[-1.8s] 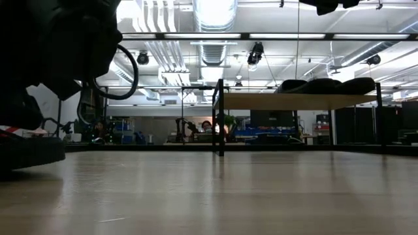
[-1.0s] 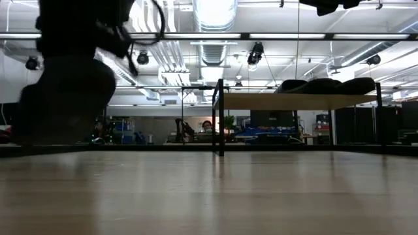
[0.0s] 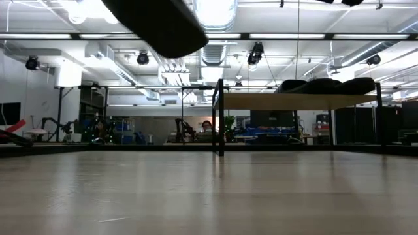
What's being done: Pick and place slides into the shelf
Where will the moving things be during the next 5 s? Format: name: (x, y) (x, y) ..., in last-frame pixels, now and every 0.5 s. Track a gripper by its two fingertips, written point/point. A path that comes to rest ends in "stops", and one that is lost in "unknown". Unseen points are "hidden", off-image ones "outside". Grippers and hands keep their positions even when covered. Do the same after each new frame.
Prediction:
black slide sandal: (155, 18) (170, 12) (185, 6) (199, 0) (217, 1) hidden hidden hidden hidden (217, 2) (219, 3)
robot's left gripper: (174, 7)/(174, 7) outside outside outside outside outside outside outside outside outside outside
robot's right gripper: outside outside (237, 2)/outside (246, 3)/outside outside outside outside outside outside outside outside

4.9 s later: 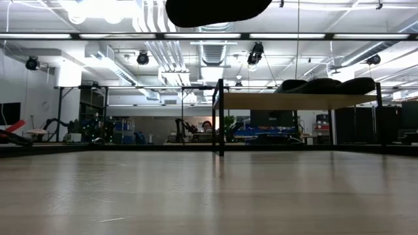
black slide sandal: (219, 3) (219, 2) (219, 2) (222, 3) (222, 2) (220, 0) (231, 5) (246, 20) (263, 51) (274, 73) (277, 78)
robot's left gripper: outside outside/(189, 1) (198, 8)/(198, 12) (203, 10)/(203, 12) (214, 1)/(214, 3) outside outside/(216, 2) (182, 4)/(183, 9) (165, 7)/(168, 9) (165, 11)/(167, 13) (165, 10)/(168, 13)
robot's right gripper: outside outside outside outside outside outside outside outside (263, 35)/(263, 35) (273, 63)/(273, 63) (272, 70)/(272, 70)

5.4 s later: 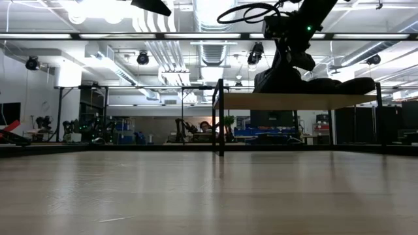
black slide sandal: hidden hidden hidden hidden hidden hidden hidden hidden hidden (21, 91) (81, 16)
robot's left gripper: (165, 11)/(168, 13) (165, 11)/(168, 13) (165, 11)/(168, 13) (155, 24)/(155, 18) (23, 42)/(40, 19) outside outside outside outside (9, 67)/(9, 67) outside
robot's right gripper: (273, 74)/(272, 71) (278, 79)/(276, 71) (278, 69)/(276, 61) (276, 38)/(275, 40) (270, 27)/(269, 28) (269, 28)/(268, 31) (270, 29)/(269, 31) (270, 29)/(269, 31) (270, 29)/(269, 31) (267, 22)/(265, 24) outside

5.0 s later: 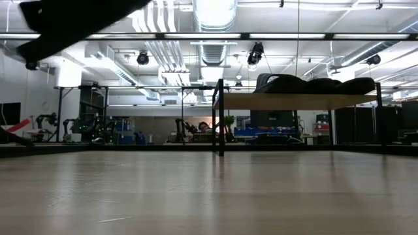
black slide sandal: (81, 16) (104, 21) (106, 18) (118, 12) (128, 12) (133, 7) (173, 4) (214, 1) (233, 31) (242, 61) (243, 68)
robot's right gripper: outside outside outside outside outside outside outside outside (243, 16)/(243, 16) (247, 48)/(247, 47) (248, 64)/(249, 63)

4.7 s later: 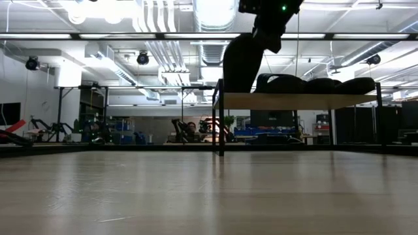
black slide sandal: (244, 65) (242, 70) (244, 75) (245, 79) (245, 81) stops
robot's right gripper: (249, 54)/(249, 53) (247, 66)/(247, 65) (250, 72)/(250, 69) (254, 77)/(253, 73) (258, 79)/(258, 76) (247, 51)/(247, 52) outside outside (276, 9)/(276, 9) (310, 28)/(310, 28) (334, 44)/(334, 44)

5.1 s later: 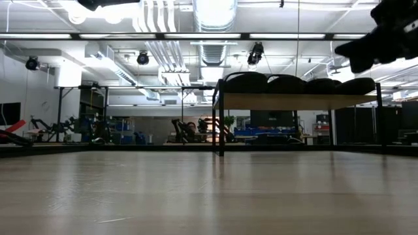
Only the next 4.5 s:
robot's left gripper: outside outside (172, 27)/(172, 27) (129, 41)/(129, 41) (105, 52)/(105, 52) (103, 66)/(103, 66) (102, 66)/(102, 66) (100, 66)/(100, 66) stops
robot's right gripper: (335, 46)/(335, 46) (333, 60)/(333, 60) (333, 61)/(333, 61) (332, 62)/(332, 62) (332, 62)/(332, 62) (331, 62)/(331, 62) (330, 58)/(330, 58) stops

